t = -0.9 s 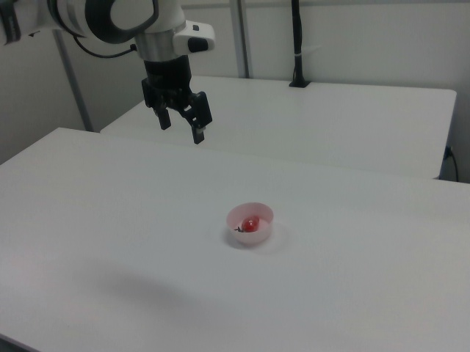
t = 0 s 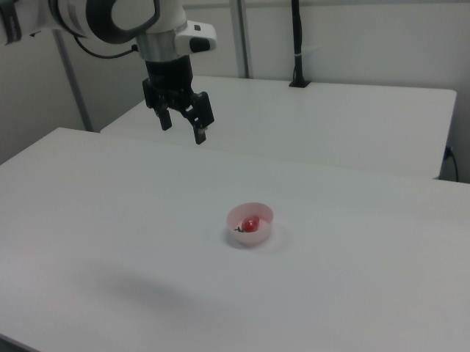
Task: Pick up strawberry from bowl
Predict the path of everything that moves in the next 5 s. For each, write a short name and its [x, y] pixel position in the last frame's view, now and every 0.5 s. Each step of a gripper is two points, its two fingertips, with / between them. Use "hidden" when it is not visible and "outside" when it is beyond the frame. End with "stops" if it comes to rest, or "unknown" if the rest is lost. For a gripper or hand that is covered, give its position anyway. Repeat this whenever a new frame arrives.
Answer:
red strawberry: [249, 224] [249, 224] [249, 224] [249, 224] [249, 224] [249, 224] [249, 224] [252, 224] [252, 223] [235, 217] [217, 211]
gripper: [201, 141]/[170, 129] [202, 142]/[168, 131] [226, 162]/[188, 158] [275, 191]/[240, 189] [270, 208]/[238, 204] [266, 219]/[238, 213] [271, 222]/[245, 215] [269, 232]/[243, 225] [267, 229]/[252, 224] [266, 217]/[251, 212] [241, 203]/[226, 197]

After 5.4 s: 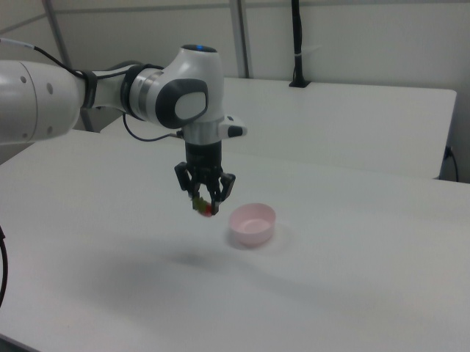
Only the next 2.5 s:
red strawberry: [203, 207] [214, 253] [235, 267] [257, 279] [269, 286] [269, 286]
gripper: [217, 211]/[199, 207] [223, 260]/[205, 256] [271, 273]/[252, 269] [283, 283]/[259, 279] [286, 252]/[247, 246] [231, 182]/[198, 171]

